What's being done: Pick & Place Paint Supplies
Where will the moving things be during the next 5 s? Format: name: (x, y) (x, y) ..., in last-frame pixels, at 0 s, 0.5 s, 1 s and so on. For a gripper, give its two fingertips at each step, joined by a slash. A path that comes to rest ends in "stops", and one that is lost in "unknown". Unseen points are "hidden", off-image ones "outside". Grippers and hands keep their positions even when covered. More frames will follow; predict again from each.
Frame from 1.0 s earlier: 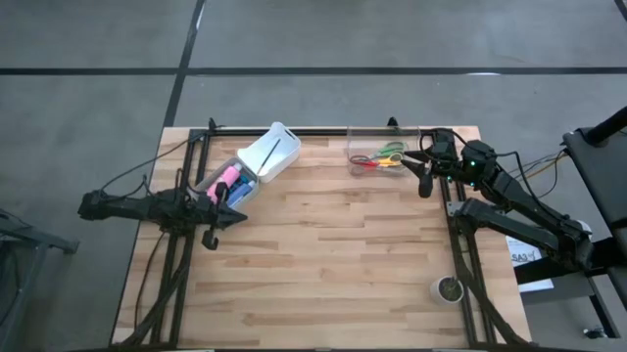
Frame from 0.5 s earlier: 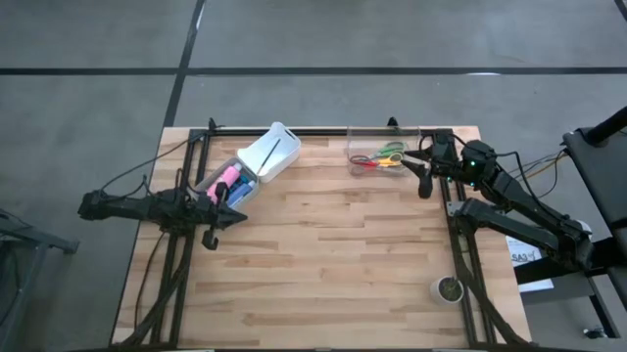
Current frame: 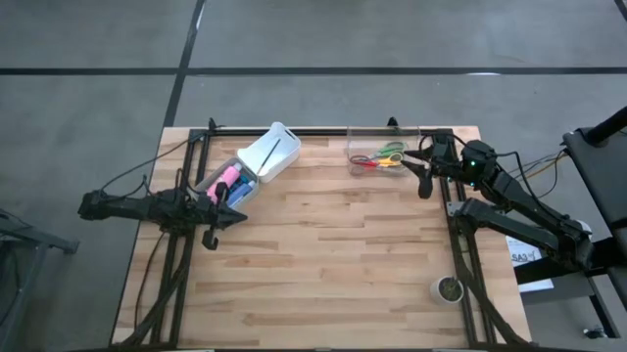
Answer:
robot's right gripper: (400, 161)/(403, 153) (400, 191)/(398, 182) (388, 212)/(386, 203) (404, 213)/(402, 204) (422, 207)/(420, 198) (417, 211)/(414, 202) (408, 216)/(406, 208) (403, 221)/(401, 212) (401, 226)/(399, 217) stops

